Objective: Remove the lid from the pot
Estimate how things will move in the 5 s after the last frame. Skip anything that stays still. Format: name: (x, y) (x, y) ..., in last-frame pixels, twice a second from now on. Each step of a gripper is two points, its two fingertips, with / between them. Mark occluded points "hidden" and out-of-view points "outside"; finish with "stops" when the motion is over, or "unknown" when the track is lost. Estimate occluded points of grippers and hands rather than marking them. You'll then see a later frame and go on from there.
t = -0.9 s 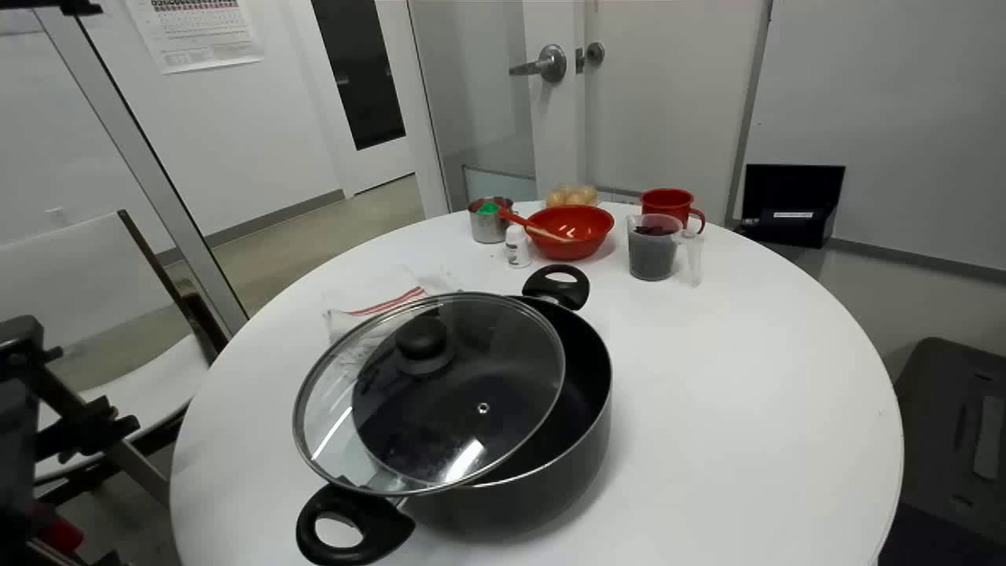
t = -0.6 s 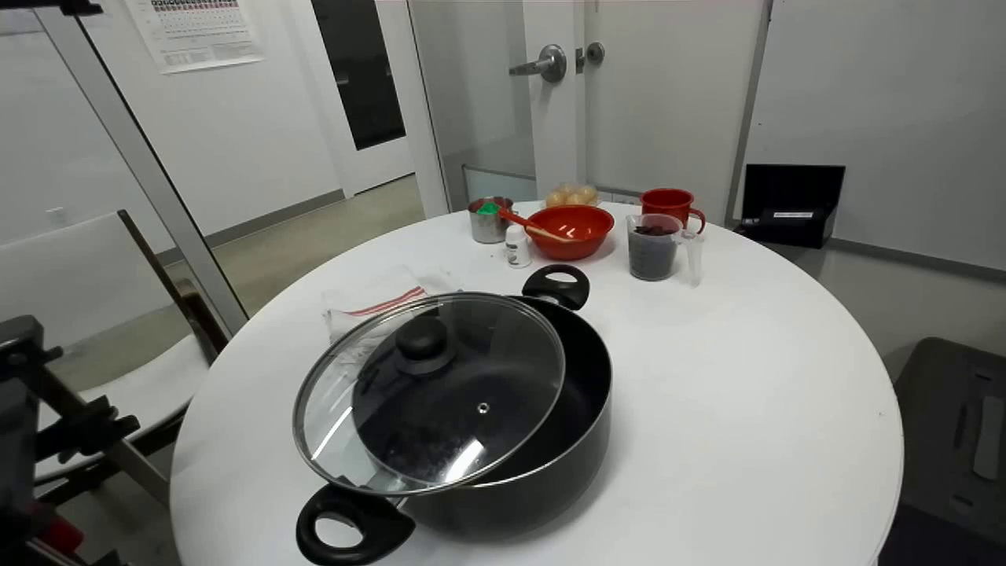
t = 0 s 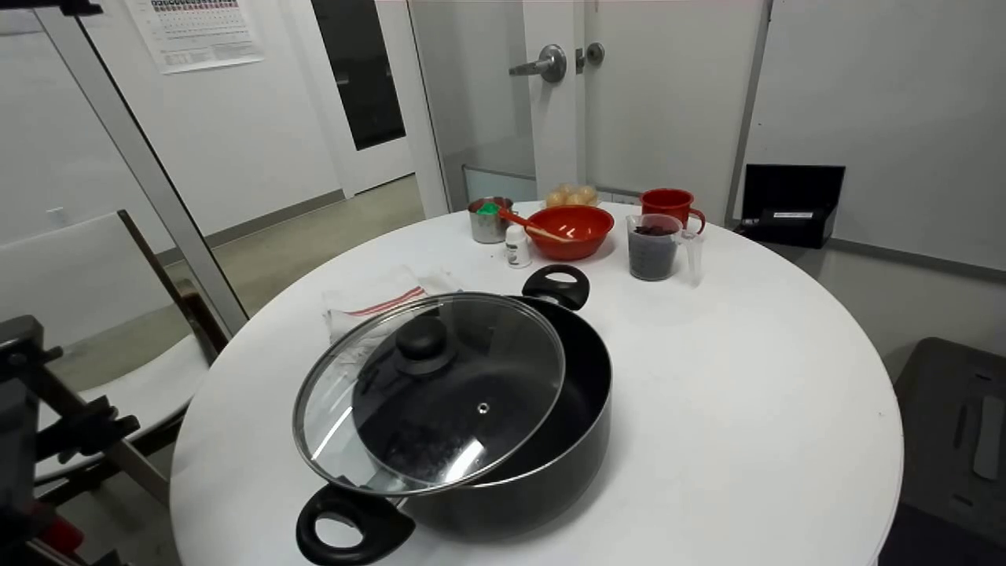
glass lid with black knob: (429, 393) (429, 393) (429, 393) (429, 393) (430, 394) (433, 397) (438, 391) (446, 378) (433, 340) (412, 263) (406, 236)
gripper: outside (215, 88)/(187, 92) (334, 194)/(284, 169) (383, 278)/(332, 241) (425, 341)/(375, 296) (463, 374)/(412, 327) (467, 360)/(440, 336) (480, 354)/(452, 331) (459, 299)/(429, 281) (438, 219)/(404, 214) (419, 182)/(386, 183)

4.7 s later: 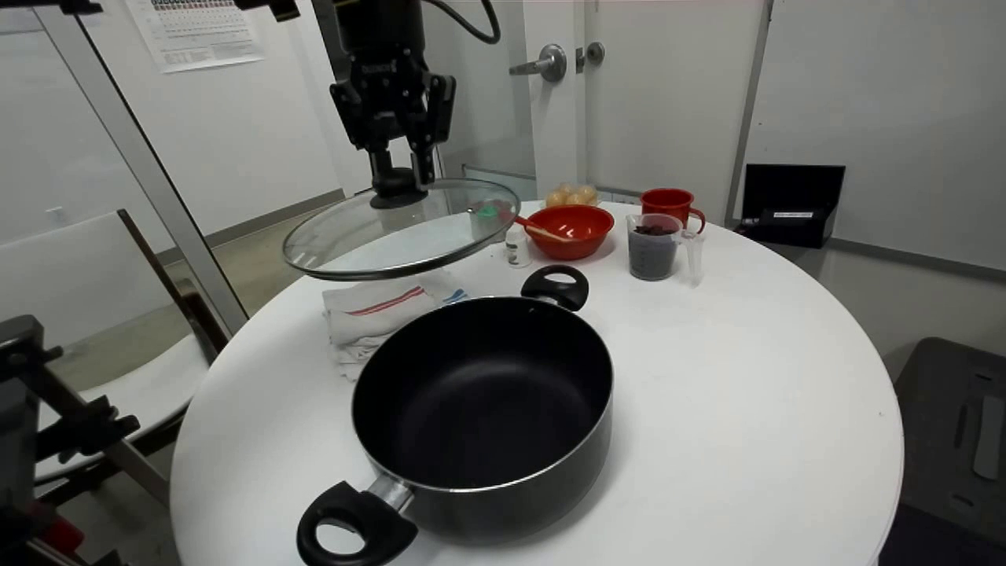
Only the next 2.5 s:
glass lid with black knob: (402, 226) (409, 244) (417, 262) (424, 280) (428, 293) (428, 294)
gripper: (426, 192)/(392, 190) (419, 187)/(388, 188) (422, 213)/(394, 214) (441, 268)/(414, 270) (446, 266)/(417, 268) (461, 242)/(408, 246)

